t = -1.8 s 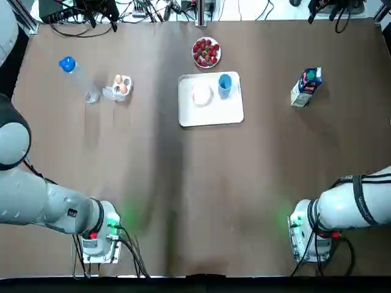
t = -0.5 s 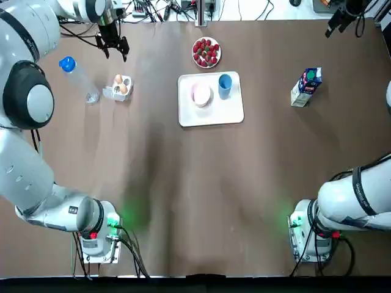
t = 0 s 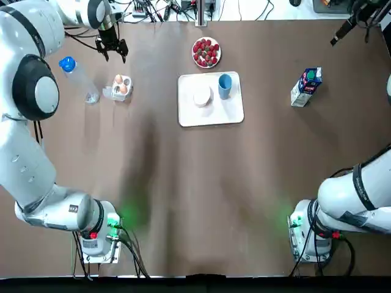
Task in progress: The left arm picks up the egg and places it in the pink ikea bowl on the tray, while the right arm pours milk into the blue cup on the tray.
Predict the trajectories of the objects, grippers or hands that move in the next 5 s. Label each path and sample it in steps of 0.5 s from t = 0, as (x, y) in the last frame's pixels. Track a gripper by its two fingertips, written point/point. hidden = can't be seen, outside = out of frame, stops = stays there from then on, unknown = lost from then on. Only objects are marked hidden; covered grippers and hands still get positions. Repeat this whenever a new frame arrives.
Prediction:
left gripper: (108, 60)/(124, 63) (110, 67)/(126, 67) (109, 75)/(125, 75) (111, 79)/(125, 79) (113, 81)/(125, 81) stops
right gripper: (332, 45)/(336, 37) (337, 68)/(337, 57) (328, 86)/(324, 71) (320, 96)/(315, 79) (314, 98)/(309, 81) (312, 100)/(306, 83) (310, 103)/(304, 86) (308, 104)/(303, 88) (307, 103)/(303, 88) (306, 103)/(302, 89) (305, 96)/(302, 83)

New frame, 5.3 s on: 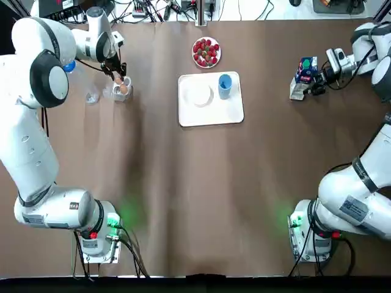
brown egg: (119, 79) (119, 79) (119, 79) (120, 72) (123, 62) (157, 67) (191, 73) (196, 84) (197, 91) (196, 95) (195, 95)
blue and white milk carton: (304, 78) (300, 68) (294, 58) (283, 56) (269, 59) (261, 62) (258, 63) (259, 63) (261, 63) (268, 60) (290, 57)
left gripper: (114, 81)/(123, 81) (114, 80)/(123, 80) (115, 80)/(123, 80) (116, 73)/(125, 73) (119, 62)/(128, 61) (153, 68)/(162, 65) (187, 75)/(196, 71) (192, 84)/(201, 78) (188, 81)/(201, 73) (170, 67)/(186, 60) (131, 48)/(150, 49)
right gripper: (304, 92)/(301, 79) (302, 82)/(298, 69) (300, 70)/(296, 58) (291, 66)/(287, 54) (278, 66)/(276, 55) (270, 68)/(270, 57) (268, 69)/(268, 57) (268, 69)/(268, 57) (269, 69)/(269, 57) (277, 66)/(276, 55) (298, 65)/(294, 54)

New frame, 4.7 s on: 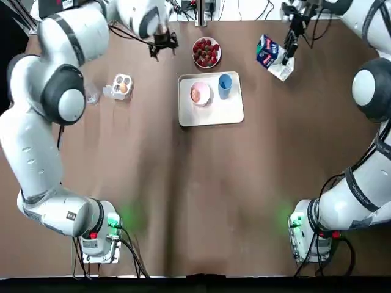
blue and white milk carton: (274, 57) (297, 57) (305, 67) (309, 68) (308, 76) (307, 81) (306, 83) stops
left gripper: (158, 60)/(174, 54) (119, 42)/(139, 45) (96, 24)/(117, 29) (93, 27)/(114, 30) (91, 26)/(113, 30) (84, 27)/(106, 28) stops
right gripper: (284, 64)/(282, 53) (304, 67)/(299, 55) (309, 79)/(305, 66) (310, 81)/(307, 68) (308, 89)/(305, 76) (306, 94)/(303, 81) (304, 96)/(302, 83) (305, 97)/(302, 83) (306, 99)/(302, 82) (307, 99)/(303, 82) (310, 99)/(305, 81)

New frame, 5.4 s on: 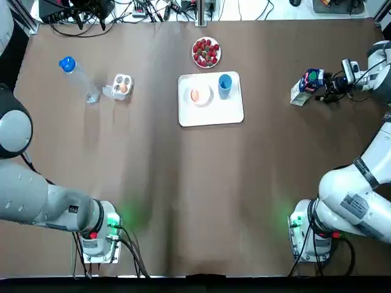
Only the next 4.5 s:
right gripper: (315, 98)/(311, 81) (320, 97)/(317, 79) (328, 82)/(323, 69) (332, 59)/(328, 51) (331, 43)/(332, 36) (322, 30)/(331, 28) (311, 25)/(328, 26) (311, 20)/(331, 20) (317, 25)/(337, 25) (323, 32)/(343, 32)

